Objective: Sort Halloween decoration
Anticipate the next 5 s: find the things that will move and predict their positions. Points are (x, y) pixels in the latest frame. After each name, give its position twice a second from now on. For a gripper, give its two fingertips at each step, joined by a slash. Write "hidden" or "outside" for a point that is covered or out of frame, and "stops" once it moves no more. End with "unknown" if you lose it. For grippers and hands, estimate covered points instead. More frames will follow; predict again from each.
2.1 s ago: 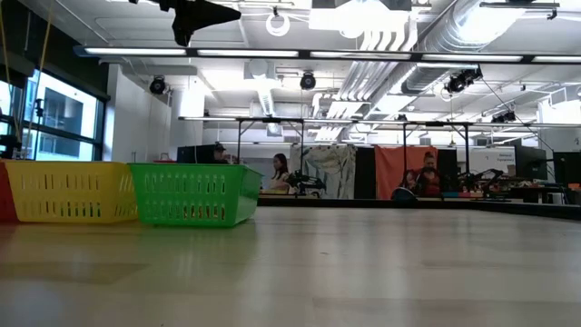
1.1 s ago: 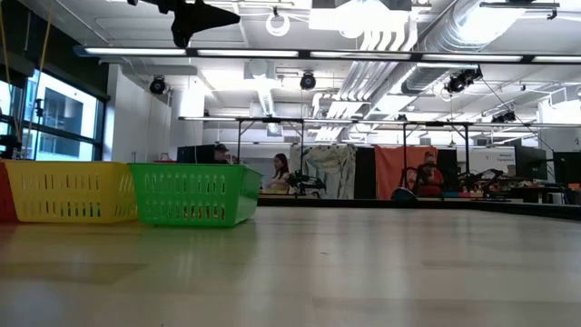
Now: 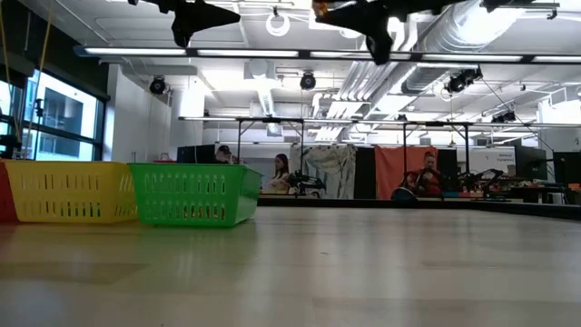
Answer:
small orange Halloween decoration: (320, 7) (311, 2) (311, 2) (308, 9) (251, 46) (214, 109) hidden hidden hidden hidden hidden
robot's right gripper: (312, 2)/(313, 16) outside/(304, 4) outside/(304, 3) (302, 1)/(304, 10) (231, 29)/(235, 38) (210, 129)/(216, 134) (212, 164)/(217, 167) (207, 159)/(218, 166) (211, 149)/(223, 159) (291, 127)/(290, 137) (358, 71)/(362, 93)

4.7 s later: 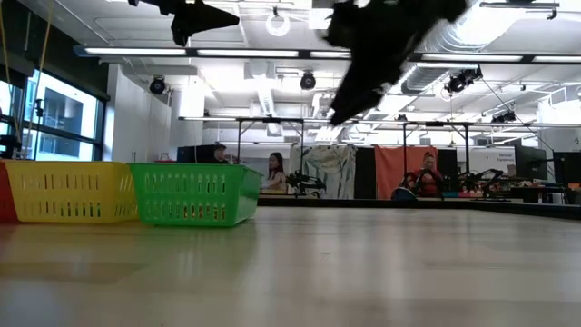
robot's left gripper: (239, 20)/outside (239, 20)/outside (240, 15)/outside (240, 17)/outside (239, 19)/outside (238, 28)/(243, 2) (201, 97)/(216, 86) (157, 164)/(176, 164) (143, 199)/(162, 200) (139, 209)/(157, 210) (148, 210)/(154, 210)
robot's right gripper: (331, 113)/(331, 125) (350, 19)/(353, 47) outside outside outside/(343, 1) outside/(344, 6) (343, 5)/(348, 30) (349, 49)/(357, 66) (352, 57)/(360, 74) (353, 61)/(362, 78) (353, 62)/(363, 79)

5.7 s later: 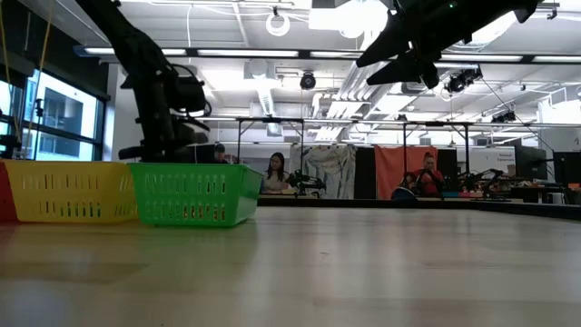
robot's left gripper: (170, 188)/(173, 187) (223, 89)/(224, 87) (226, 0)/outside outside (131, 80)/(131, 75) (24, 163)/(25, 161) (51, 174)/(51, 172) (53, 195)/(54, 195) (50, 203)/(51, 203) (41, 201)/(45, 201) (135, 112)/(141, 105)
robot's right gripper: (355, 66)/(365, 82) (355, 66)/(365, 82) (341, 10)/(347, 30) outside/(346, 16) (341, 12)/(347, 30) (341, 16)/(347, 33) (341, 22)/(348, 39) (341, 24)/(348, 40) (341, 28)/(349, 44) stops

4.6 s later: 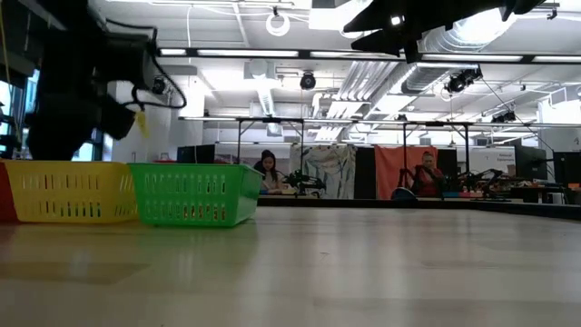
robot's left gripper: (50, 192)/(54, 191) (164, 90)/(170, 84) (236, 22)/(238, 12) (208, 74)/(216, 68) (154, 167)/(164, 168) (151, 198)/(160, 200) (155, 197)/(165, 200) (154, 198)/(166, 200) (147, 206)/(158, 208) (151, 208)/(157, 209) (156, 204)/(157, 204)
robot's right gripper: (342, 29)/(349, 45) (342, 30)/(349, 45) (342, 29)/(349, 46) (342, 30)/(349, 46) (343, 32)/(351, 48) (343, 32)/(351, 48) (343, 33)/(352, 49) (344, 40)/(353, 54) (344, 40)/(353, 54) (344, 40)/(353, 54) (345, 44)/(354, 58)

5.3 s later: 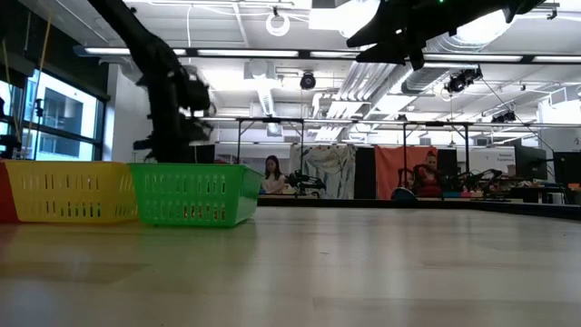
robot's left gripper: (174, 180)/(175, 180) (233, 100)/(234, 99) outside outside (241, 18)/(241, 16) (136, 104)/(136, 104) (33, 180)/(33, 180) (35, 181)/(36, 181) (36, 177)/(42, 176) (225, 44)/(228, 32) (273, 36)/(277, 22)
robot's right gripper: (345, 45)/(354, 58) (345, 43)/(354, 57) outside/(341, 12) outside outside/(339, 4) outside/(341, 19) (339, 4)/(341, 25) (339, 8)/(342, 28) (339, 8)/(342, 29) (339, 4)/(342, 25) (339, 3)/(341, 24)

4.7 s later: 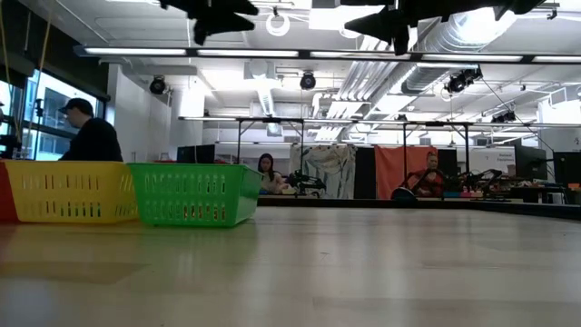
robot's left gripper: (252, 26)/(255, 14) (288, 28)/(292, 12) (297, 22)/(301, 5) (297, 27)/(301, 8) (296, 30)/(300, 11) (296, 30)/(300, 13) (293, 40)/(298, 23) (295, 35)/(299, 17) outside outside outside
robot's right gripper: (339, 2)/(342, 24) (339, 2)/(341, 23) outside/(341, 22) outside outside outside outside outside outside outside outside

